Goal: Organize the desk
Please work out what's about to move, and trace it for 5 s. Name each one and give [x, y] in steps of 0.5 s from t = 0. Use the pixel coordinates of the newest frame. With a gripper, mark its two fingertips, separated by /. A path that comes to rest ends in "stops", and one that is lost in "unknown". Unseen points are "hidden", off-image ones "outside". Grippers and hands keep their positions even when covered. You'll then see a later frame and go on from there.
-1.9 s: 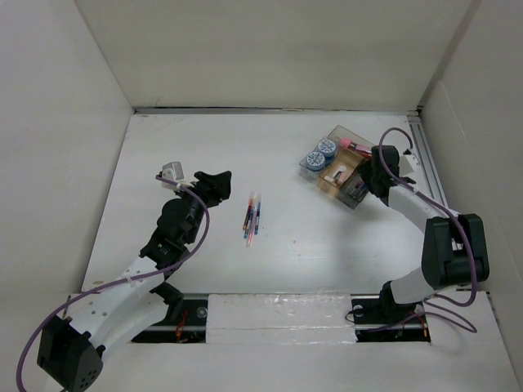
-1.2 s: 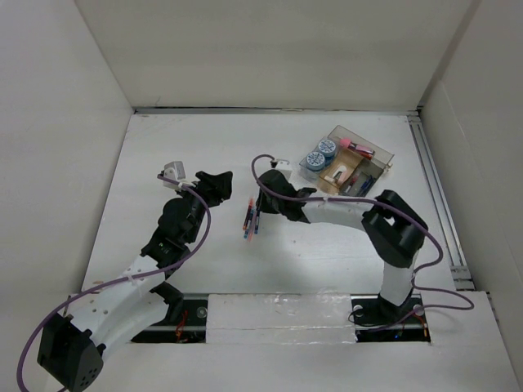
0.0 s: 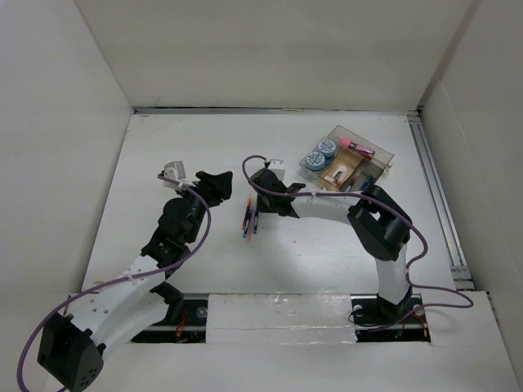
blue pen: [257, 214] [260, 213] [289, 197] [333, 179] [360, 185] stops
purple pen with orange tip: [252, 223] [252, 224] [252, 225] [252, 226] [252, 226] [252, 226] [252, 225] [252, 225] [254, 223] [270, 218] [308, 204]
robot's right gripper: [260, 205]/[264, 205] [258, 207]/[262, 207] [276, 206]/[277, 206] [358, 166]/[358, 167] [361, 165]/[368, 177] [284, 191]/[284, 191] [251, 213]/[257, 213] [253, 219]/[257, 219] [255, 218]/[258, 218] [275, 212]/[276, 212] [362, 168]/[363, 169]

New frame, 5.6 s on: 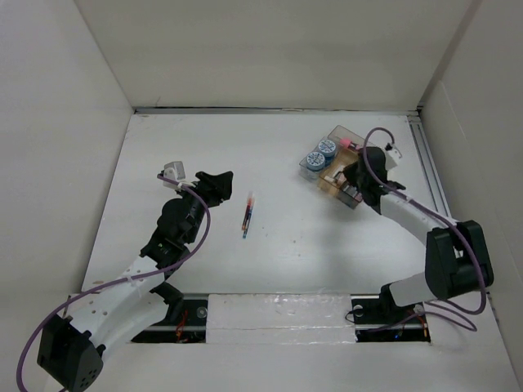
dark pen with teal tip: [248, 218] [248, 218] [248, 217] [247, 217] [246, 217] [256, 216] [272, 214] [320, 180] [354, 178] [357, 184] [357, 184]
robot's left gripper: [214, 176]/[230, 171] [217, 175]/[226, 173] [215, 176]/[227, 172] [215, 176]/[228, 173] [215, 176]/[227, 172] [198, 180]/[210, 175] [200, 182]/[213, 176] [203, 182]/[215, 177] [204, 182]/[216, 177] [204, 182]/[217, 177] [198, 181]/[210, 175]
robot's right gripper: [344, 169]/[344, 169] [252, 205]/[259, 206] [251, 210]/[257, 211] [250, 212]/[256, 211] [248, 212]/[254, 212] [246, 211]/[250, 211] [263, 212]/[264, 212] [332, 164]/[333, 165] [365, 167]/[365, 168] [362, 166]/[366, 173] [267, 187]/[269, 188]

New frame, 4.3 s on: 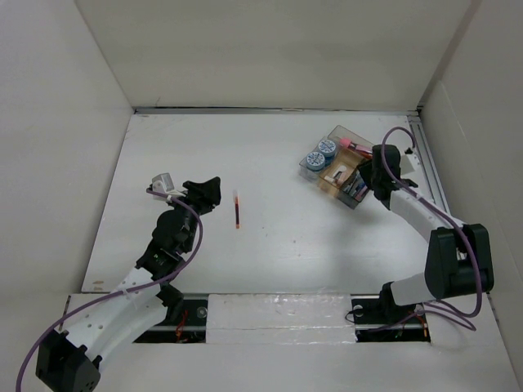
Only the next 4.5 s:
red pen with orange ends: [237, 209] [237, 209] [240, 207] [269, 195] [343, 165] [350, 173] [353, 181] stops
robot's left gripper: [204, 182]/[217, 177] [203, 182]/[215, 176] [190, 182]/[200, 175] [190, 182]/[200, 176] [219, 178]/[235, 173] [220, 175]/[238, 172] [220, 175]/[237, 172] [209, 179]/[225, 175] [207, 182]/[222, 177] [211, 183]/[227, 179]
robot's right gripper: [363, 165]/[367, 173] [302, 176]/[302, 176] [232, 210]/[242, 209] [245, 208]/[245, 208] [335, 167]/[335, 167] [358, 179]/[360, 183] [333, 167]/[341, 176] [258, 199]/[258, 199] [248, 220]/[248, 220] [253, 218]/[259, 217]

